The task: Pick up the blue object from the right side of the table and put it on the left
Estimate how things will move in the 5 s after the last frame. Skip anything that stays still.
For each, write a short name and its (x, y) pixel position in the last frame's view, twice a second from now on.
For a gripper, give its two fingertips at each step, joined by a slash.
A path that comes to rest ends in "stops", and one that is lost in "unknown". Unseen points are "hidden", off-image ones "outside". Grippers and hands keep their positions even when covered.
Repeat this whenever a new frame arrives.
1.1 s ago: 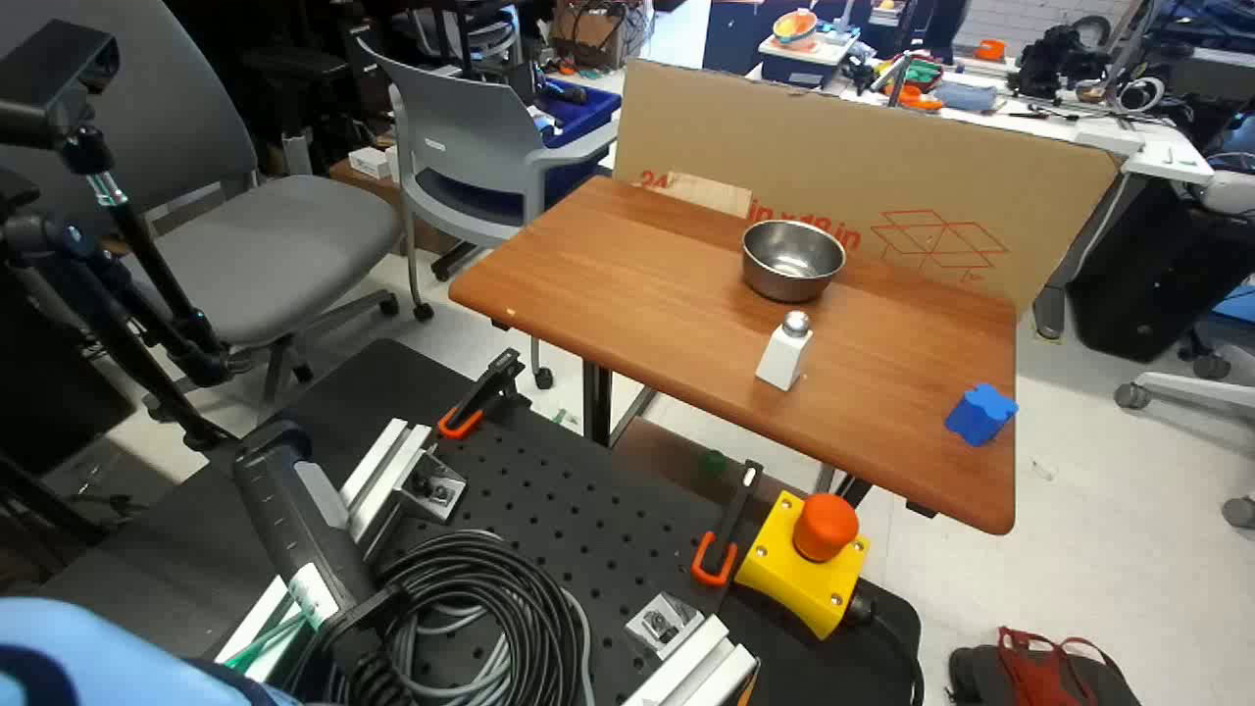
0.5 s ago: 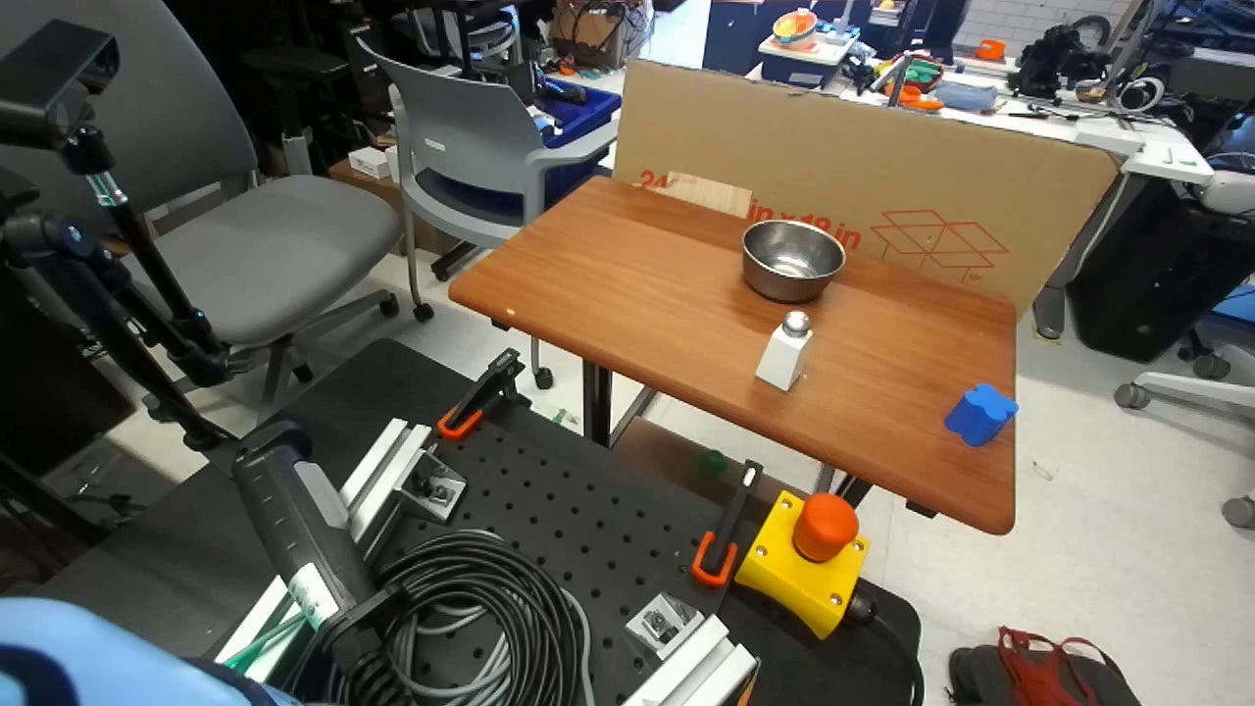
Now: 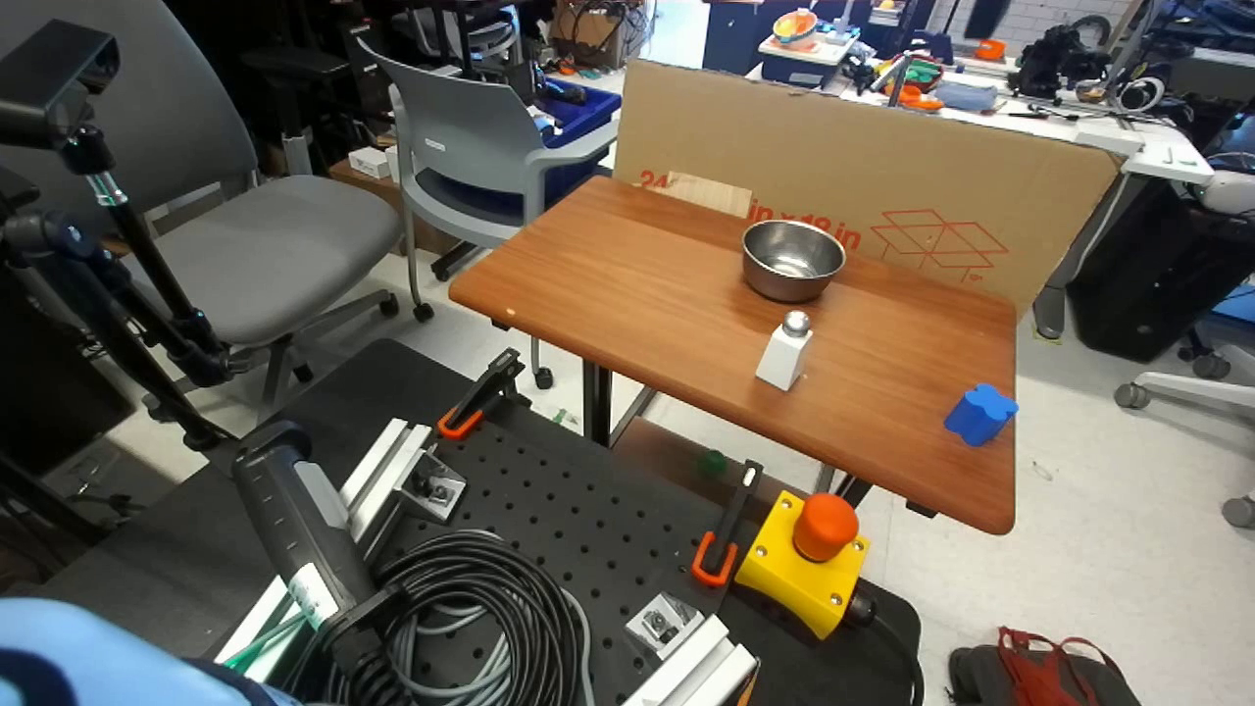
blue block: (980, 414) (980, 414) (980, 414) (980, 414) (980, 414) (980, 414) (982, 412) (987, 393) (945, 287) (800, 221) (662, 258)
gripper: (982, 28)/(739, 1) (1166, 164)/(940, 120) (1186, 285)/(1010, 235) (1165, 385)/(1027, 337) (1100, 427)/(981, 385) (1064, 414)/(952, 377) (1023, 431)/(947, 405) (1020, 404)/(969, 387) (982, 301)/(938, 283) (825, 225)/(788, 210) (664, 265)/(634, 252)

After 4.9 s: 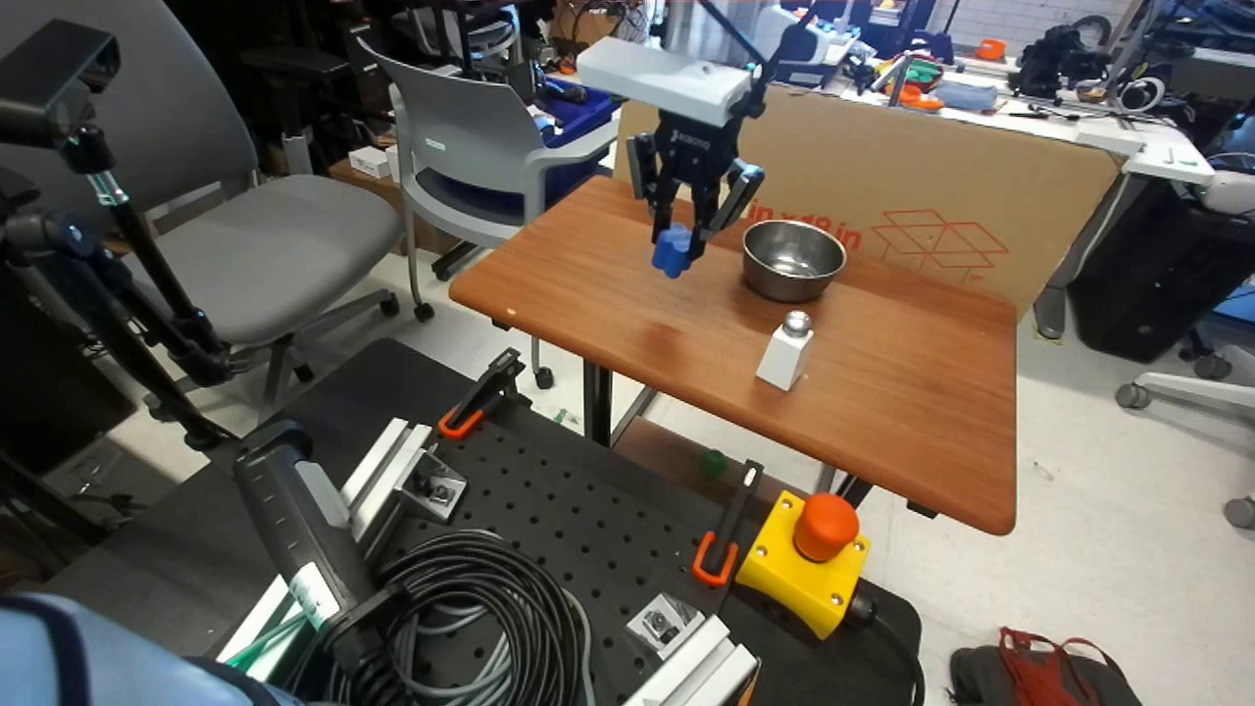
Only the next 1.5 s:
blue block: (673, 251) (634, 278) (622, 288) (622, 288)
gripper: (693, 256)/(662, 243) (638, 290)/(609, 279) (645, 305)/(598, 293) (686, 287)/(608, 271)

